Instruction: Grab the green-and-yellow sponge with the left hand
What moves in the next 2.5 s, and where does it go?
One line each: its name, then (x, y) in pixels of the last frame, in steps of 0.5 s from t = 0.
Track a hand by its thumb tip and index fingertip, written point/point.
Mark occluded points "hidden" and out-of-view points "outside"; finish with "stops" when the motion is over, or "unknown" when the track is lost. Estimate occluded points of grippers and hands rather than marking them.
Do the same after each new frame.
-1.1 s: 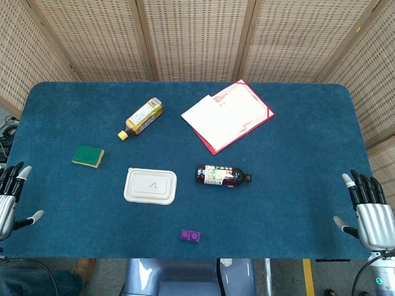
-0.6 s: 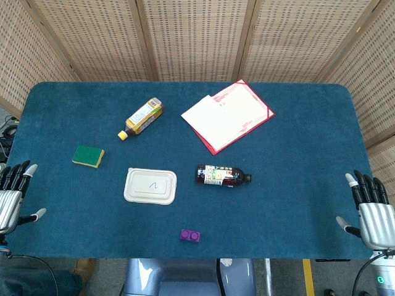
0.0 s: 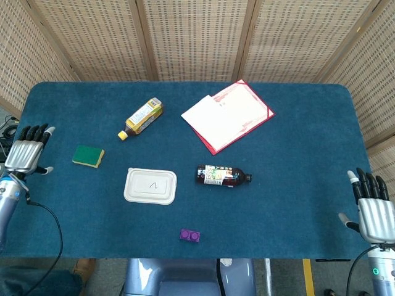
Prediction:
green-and-yellow sponge: (88, 156) (88, 156) (91, 157) (96, 158) (107, 181) (102, 181)
left robot hand: (52, 168)/(54, 128) (76, 166)/(81, 134) (87, 167)/(93, 141) (93, 168)/(98, 147) (106, 191)/(112, 170) (100, 191)/(106, 171)

